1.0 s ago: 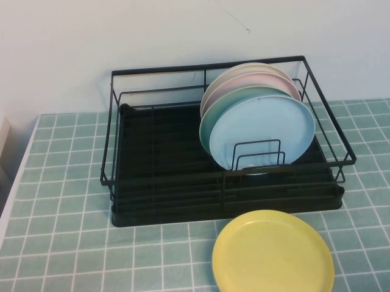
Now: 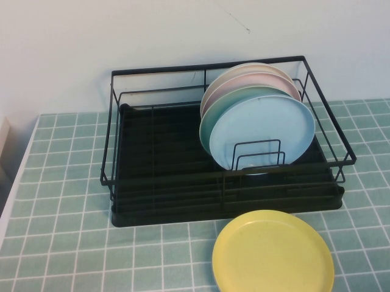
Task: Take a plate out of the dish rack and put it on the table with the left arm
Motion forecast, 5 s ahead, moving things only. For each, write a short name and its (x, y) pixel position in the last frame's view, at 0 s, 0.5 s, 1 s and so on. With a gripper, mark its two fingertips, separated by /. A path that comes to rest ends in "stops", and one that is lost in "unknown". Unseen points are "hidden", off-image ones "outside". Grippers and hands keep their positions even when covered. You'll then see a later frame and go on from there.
light blue plate: (262, 134) (262, 134) (262, 134) (262, 134) (262, 134) (262, 134) (262, 134) (262, 134) (262, 134) (263, 134) (277, 106)
robot's left gripper: outside outside outside outside outside outside outside (76, 157)/(76, 157) (195, 111)/(197, 112) (233, 102)/(246, 110) (242, 97)/(247, 101)

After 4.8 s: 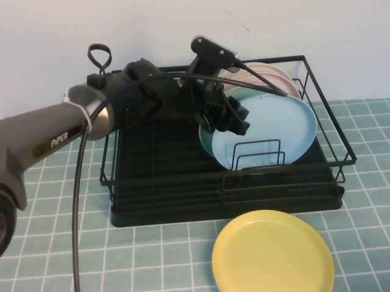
light blue plate: (264, 134) (296, 64) (287, 123) (278, 182) (269, 242) (263, 251) (274, 258) stops
robot's left gripper: (238, 110)/(247, 115) (250, 48)/(254, 50) (234, 152)/(238, 154) (224, 225)/(228, 225) (224, 234)/(231, 234) (202, 235)/(226, 235) (116, 166)/(126, 168) (59, 214)/(60, 214) (39, 233)/(39, 233) outside outside

